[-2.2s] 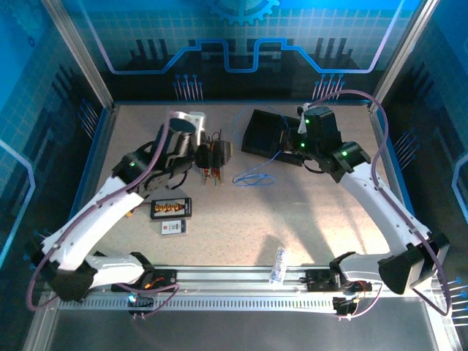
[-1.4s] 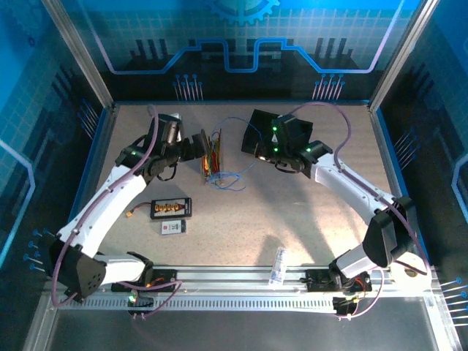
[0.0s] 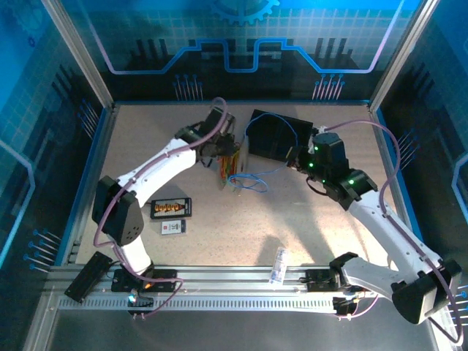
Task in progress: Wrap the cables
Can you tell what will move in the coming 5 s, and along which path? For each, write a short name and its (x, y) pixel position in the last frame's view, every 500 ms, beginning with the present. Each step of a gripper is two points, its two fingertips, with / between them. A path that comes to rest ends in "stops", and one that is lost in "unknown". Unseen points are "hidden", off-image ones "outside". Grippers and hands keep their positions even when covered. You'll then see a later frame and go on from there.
grey spool with coloured wires: (233, 162) (243, 158) stops
blue cable: (260, 162) (271, 162) (270, 162) (263, 160) (257, 157) (254, 157) (255, 160) (255, 161) stops
robot's left gripper: (222, 143)/(223, 144) (231, 138)/(239, 140) (217, 130)/(234, 130) (212, 124)/(239, 124) (223, 131)/(240, 132) (224, 133)/(244, 134) (223, 132)/(247, 136) (229, 137)/(242, 139) stops
robot's right gripper: (291, 152)/(292, 153) (302, 158)/(302, 158) (300, 160)/(300, 160) (283, 159)/(283, 159) (280, 154)/(280, 155) (279, 155)/(279, 156) (280, 159)/(281, 159) stops

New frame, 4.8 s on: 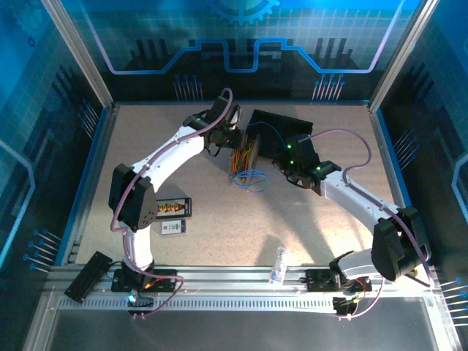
grey spool with coloured wires: (244, 157) (241, 158) (236, 160) (231, 154) (225, 144) (220, 134) (220, 131) (223, 130) (224, 128) stops
blue cable: (256, 164) (255, 165) (258, 167) (263, 167) (252, 170) (241, 173) (240, 175) (239, 178) (244, 178) (241, 179) (234, 179)
robot's left gripper: (230, 139)/(241, 140) (235, 140)/(235, 140) (225, 146)/(226, 146) (215, 137)/(216, 137) (209, 127)/(210, 126) (197, 120)/(198, 119) (198, 118)/(199, 118) (201, 117)/(202, 117) (203, 116)/(203, 116) (201, 114)/(202, 114) (200, 118)/(201, 118)
robot's right gripper: (279, 161)/(279, 161) (278, 161)/(278, 161) (284, 153)/(284, 153) (275, 147)/(275, 147) (259, 154)/(260, 154) (258, 154)/(268, 152) (265, 153)/(275, 153) (258, 150)/(262, 152) (243, 158)/(244, 161) (233, 162)/(234, 164) (231, 165)/(232, 166)

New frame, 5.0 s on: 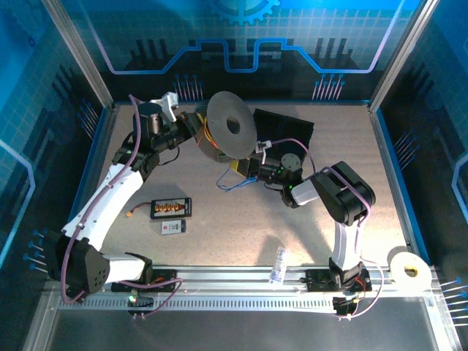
grey spool with coloured wires: (225, 127) (223, 124) (221, 126) (219, 127) (214, 125) (212, 132) (216, 137) (219, 143) (218, 150) stops
blue cable: (234, 179) (233, 180) (229, 181) (226, 179) (229, 186) (229, 198) (227, 207) (222, 205) (221, 211) stops
robot's left gripper: (200, 118)/(201, 118) (196, 119)/(197, 118) (193, 123)/(193, 123) (192, 125)/(193, 125) (187, 124)/(187, 123) (186, 124)/(186, 123) (193, 122)/(194, 122) (203, 124)/(204, 124) (202, 131)/(203, 131) stops
robot's right gripper: (231, 165)/(232, 166) (232, 166)/(233, 168) (227, 168)/(229, 170) (222, 162)/(224, 163) (223, 169)/(223, 169) (224, 182)/(224, 182) (215, 186)/(216, 185) (214, 190)/(217, 188) (231, 207)/(240, 203) (238, 210)/(248, 205) (228, 218)/(237, 219)

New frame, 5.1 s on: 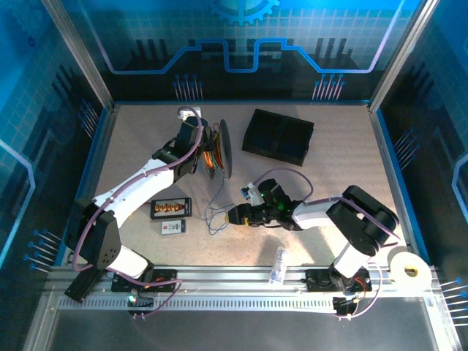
grey spool with coloured wires: (217, 150) (216, 150) (216, 150) (207, 144) (204, 142) (217, 156) (227, 167) (226, 175) (225, 182) (224, 189) (217, 174)
blue cable: (219, 212) (218, 211) (222, 215) (234, 204) (245, 182) (263, 126) (292, 114) (298, 131) (305, 149) (312, 166) (309, 158)
robot's left gripper: (201, 131)/(202, 131) (201, 131)/(202, 131) (199, 131)/(200, 131) (184, 124)/(185, 124) (192, 127)/(193, 127) (208, 136)/(209, 136) (220, 147)/(222, 147) (229, 157)/(230, 158) (230, 168)/(231, 169) (223, 164)/(224, 165) (210, 147)/(211, 148)
robot's right gripper: (226, 219)/(235, 220) (226, 210)/(233, 214) (234, 213)/(235, 213) (246, 208)/(247, 208) (262, 180)/(262, 179) (276, 95)/(277, 95) (327, 47)/(328, 47) (391, 41)/(392, 41) (388, 74)/(389, 75) (397, 132)/(398, 132) (413, 147)/(414, 147)

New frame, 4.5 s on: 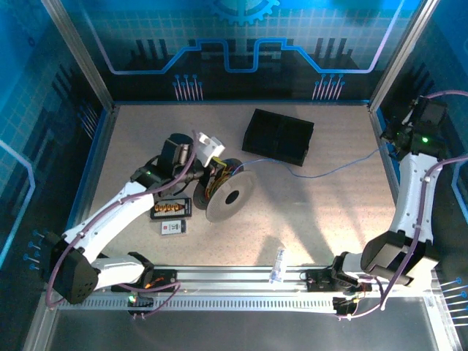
grey spool with coloured wires: (224, 189) (217, 174) (209, 159) (204, 153) (201, 138) (190, 132) (181, 131) (183, 133) (184, 126) (187, 101) (191, 103)
blue cable: (312, 166) (309, 158) (307, 149) (316, 146) (305, 146) (287, 146) (273, 146) stops
robot's left gripper: (224, 164)/(224, 165) (211, 148)/(211, 148) (193, 128)/(193, 128) (183, 122)/(183, 123) (174, 118)/(174, 117) (157, 128)/(157, 127) (150, 134)/(150, 133) (151, 137)/(151, 135) (153, 134)/(153, 133) (157, 98)/(158, 97) (162, 95)/(163, 94)
robot's right gripper: (397, 131)/(397, 132) (413, 146)/(414, 147) (411, 150)/(412, 151) (403, 148)/(404, 149) (380, 158)/(381, 158) (355, 157)/(356, 157) (338, 154)/(338, 155) (338, 156)/(338, 156) (336, 156)/(336, 156) (320, 156)/(320, 156) (312, 152)/(312, 152)

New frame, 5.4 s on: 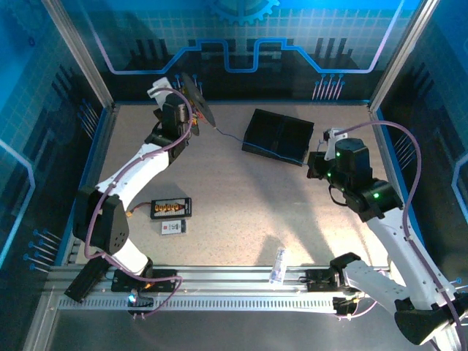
grey spool with coloured wires: (195, 105) (198, 112) (200, 117) (205, 124) (211, 129) (221, 137) (235, 155) (241, 163) (245, 167) (242, 164) (240, 154)
blue cable: (271, 151) (269, 154) (268, 157) (269, 161) (268, 158) (266, 138) (277, 118) (290, 121) (306, 130) (308, 138) (310, 137)
robot's left gripper: (167, 95)/(168, 94) (176, 94)/(177, 94) (183, 97)/(184, 97) (196, 102)/(197, 102) (201, 106)/(202, 106) (214, 112)/(215, 112) (234, 132)/(235, 133) (239, 141)/(240, 141) (240, 143)/(241, 144) (224, 135)/(225, 136) (215, 132)/(215, 132)
robot's right gripper: (313, 154)/(313, 154) (314, 154)/(315, 154) (313, 153)/(314, 153) (314, 154)/(315, 154) (315, 151)/(315, 151) (271, 126)/(272, 126) (294, 86)/(295, 85) (324, 84)/(325, 84) (362, 104)/(362, 104) (358, 124)/(359, 125) (343, 134)/(344, 134)

